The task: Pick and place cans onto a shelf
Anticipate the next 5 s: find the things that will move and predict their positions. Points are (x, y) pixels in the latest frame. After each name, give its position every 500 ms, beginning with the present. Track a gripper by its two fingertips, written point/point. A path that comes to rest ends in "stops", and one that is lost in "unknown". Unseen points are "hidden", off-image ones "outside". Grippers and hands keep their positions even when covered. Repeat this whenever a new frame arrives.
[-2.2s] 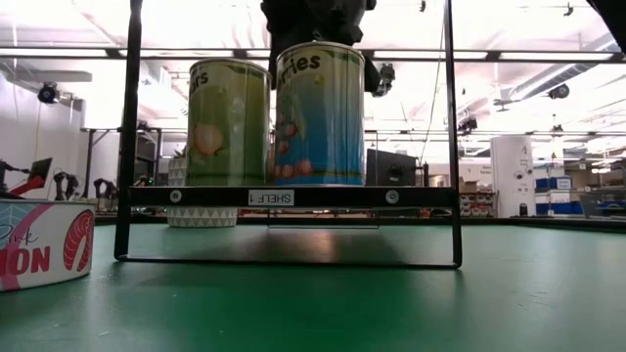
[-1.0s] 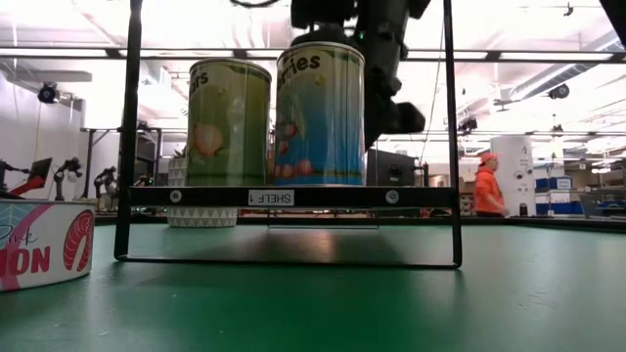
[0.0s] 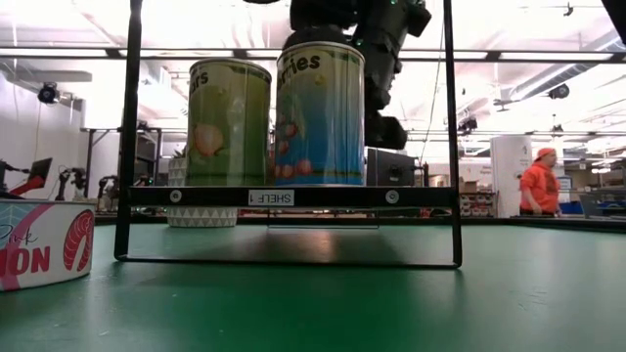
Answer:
robot's left gripper: outside outside (206, 9)/(206, 9) (250, 89)/(250, 89) (263, 154)/(263, 154) (258, 161)/(258, 161) (245, 172)/(245, 172) (229, 160)/(229, 160) (222, 119)/(222, 119) (201, 138)/(201, 138) (197, 138)/(197, 138)
robot's right gripper: (328, 168)/(329, 168) (299, 126)/(299, 126) (336, 40)/(336, 40) (360, 52)/(360, 53) (360, 64)/(360, 64) (360, 63)/(360, 63) (360, 63)/(360, 63) (361, 63)/(361, 63) (363, 67)/(363, 67) (341, 32)/(341, 32) (279, 38)/(279, 38)

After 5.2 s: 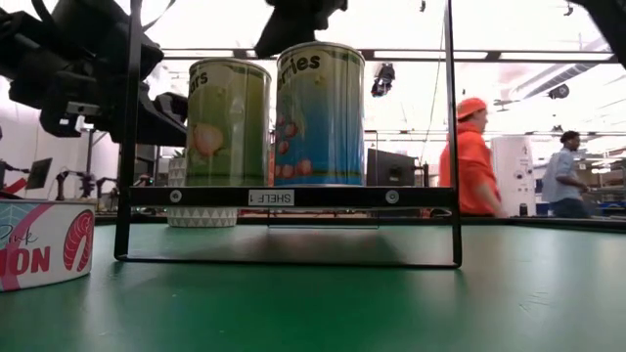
robot's left gripper: (195, 141)/(195, 141) (196, 139)/(196, 139) (196, 139)/(196, 139) (197, 139)/(197, 139) (202, 130)/(202, 130) (224, 135)/(224, 135) (255, 149)/(255, 149) (272, 131)/(272, 131) (266, 111)/(266, 111) (269, 112)/(269, 112) (282, 144)/(282, 144)
robot's right gripper: (259, 54)/(259, 54) (233, 89)/(233, 90) (222, 115)/(222, 115) (245, 130)/(245, 130) (269, 130)/(269, 130) (325, 130)/(325, 130) (335, 115)/(335, 115) (335, 97)/(335, 97) (338, 117)/(338, 117) (330, 112)/(329, 112) (309, 87)/(309, 87)

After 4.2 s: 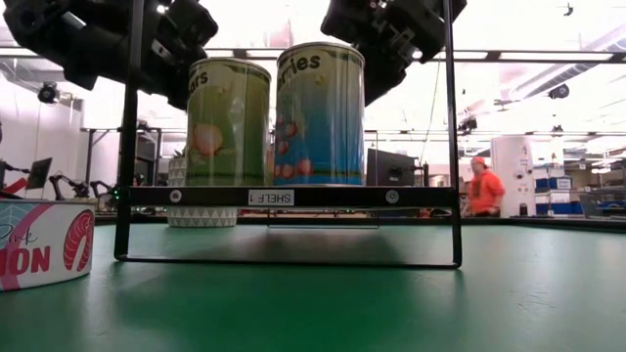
green pears can: (229, 123) (233, 123) (235, 123) (235, 123) (235, 123) (238, 124) (245, 124) (251, 125) stops
robot's left gripper: (258, 99)/(258, 99) (281, 132)/(281, 132) (270, 139)/(270, 139) (257, 146)/(257, 146) (267, 135)/(267, 135) (276, 151)/(276, 151) (262, 160)/(262, 160) (239, 154)/(239, 154) (209, 145)/(209, 145) (223, 120)/(223, 120) (197, 66)/(197, 66)
robot's right gripper: (336, 118)/(336, 118) (309, 90)/(308, 90) (302, 80)/(302, 80) (336, 72)/(336, 72) (375, 37)/(375, 37) (379, 33)/(379, 33) (379, 33)/(379, 33) (379, 33)/(379, 33) (379, 34)/(379, 34) (355, 52)/(355, 53) (295, 94)/(295, 94)

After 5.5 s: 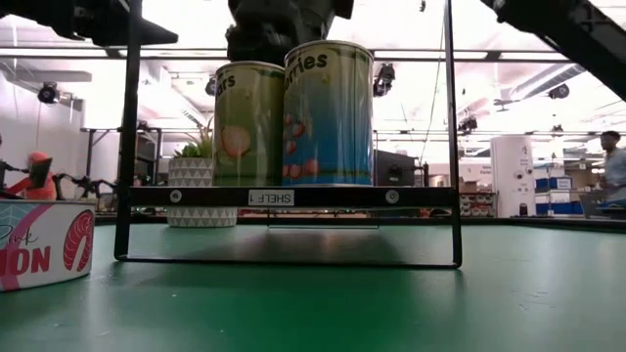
green pears can: (251, 125) (251, 125) (250, 124) (250, 124) (236, 123) (223, 122) stops
blue cherries can: (329, 114) (329, 114) (329, 114) (329, 114) (329, 114) (329, 114) (329, 114) (329, 114) (322, 114) (313, 114) (308, 113)
robot's right gripper: (265, 133)/(265, 134) (275, 169)/(275, 169) (253, 171)/(254, 172) (260, 104)/(261, 104) (296, 86)/(296, 87) (276, 82)/(276, 82) (343, 46)/(343, 46) (407, 105)/(407, 105) (372, 93)/(372, 94) (368, 44)/(368, 44) (299, 33)/(299, 33)

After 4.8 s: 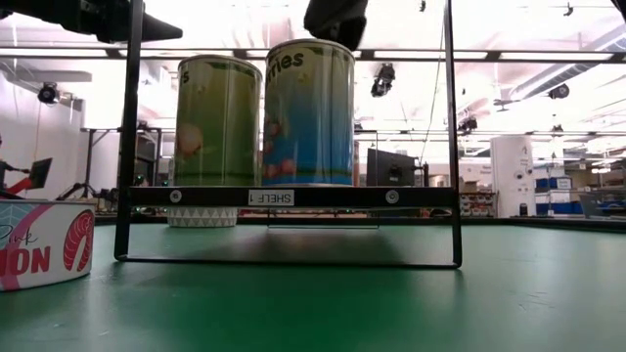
robot's left gripper: (181, 33)/(181, 33) (181, 32)/(181, 32) (181, 32)/(181, 32) (181, 32)/(181, 32) (182, 30)/(182, 30) outside outside outside outside outside outside
robot's right gripper: (311, 26)/(311, 26) (299, 61)/(299, 61) (300, 77)/(300, 78) (298, 78)/(298, 79) (293, 41)/(293, 41) outside outside outside stops

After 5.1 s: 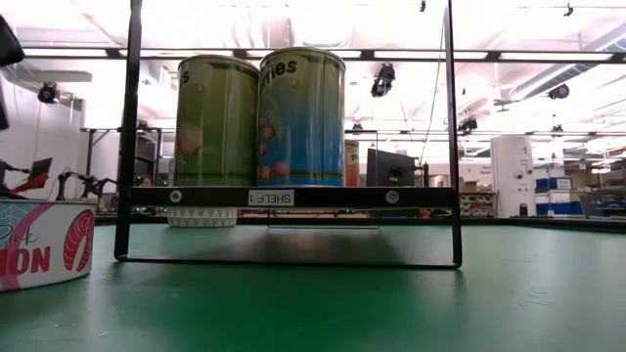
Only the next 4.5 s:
pink salmon can: (31, 244) (31, 244) (31, 244) (31, 244) (31, 244) (38, 236) (6, 72) hidden hidden (360, 65)
robot's left gripper: outside (26, 140)/outside (63, 149)/outside (55, 193)/outside (62, 209)/outside (50, 219)/outside (2, 88)/outside outside outside (353, 49)/(364, 21)

